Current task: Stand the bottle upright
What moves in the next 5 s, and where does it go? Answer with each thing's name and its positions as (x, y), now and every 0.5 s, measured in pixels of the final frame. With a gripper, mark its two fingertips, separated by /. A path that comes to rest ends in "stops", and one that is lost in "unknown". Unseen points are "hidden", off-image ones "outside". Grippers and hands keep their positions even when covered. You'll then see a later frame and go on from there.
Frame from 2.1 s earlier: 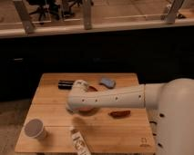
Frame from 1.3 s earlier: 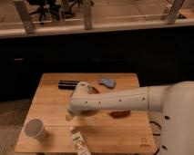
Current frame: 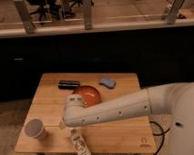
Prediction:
white labeled bottle: (80, 144) (80, 144) (80, 144) (80, 144) (80, 144) (80, 144) (80, 144) (80, 144) (79, 143) (77, 140) (76, 138)
robot's right gripper: (61, 127)/(78, 110) (61, 130)/(79, 115) (62, 135)/(80, 120) (62, 138)/(81, 124) (64, 140)/(81, 128) (69, 137)/(75, 133) (72, 136)/(73, 135) (70, 135)/(72, 134) (70, 133)/(71, 132) (69, 131)/(70, 130) (67, 128)/(69, 127)

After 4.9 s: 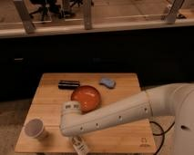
white labeled bottle: (76, 139) (76, 136) (76, 134) (75, 131) (75, 129) (75, 126) (75, 123) (75, 121) (75, 119) (75, 117) (76, 115)
robot's right gripper: (68, 129)/(69, 128) (67, 127)/(68, 126) (67, 127)/(68, 126) (68, 127)/(69, 126) (67, 122)/(69, 121) (66, 117)/(67, 116) (67, 113)/(68, 112) (66, 109)/(67, 109) (67, 107)/(68, 106) (68, 104)/(69, 103) (69, 100)/(71, 99)

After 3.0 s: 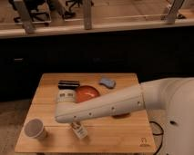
white labeled bottle: (75, 123) (75, 121) (75, 119) (75, 117) (76, 115) (76, 113) (76, 111) (76, 109) (76, 107) (77, 105) (77, 103)
robot's right gripper: (67, 113)/(68, 112) (66, 109)/(67, 109) (67, 107)/(68, 106) (68, 104)/(69, 103) (69, 100)/(71, 99) (69, 97)/(71, 96) (70, 95)/(71, 94) (70, 94)/(72, 93) stops

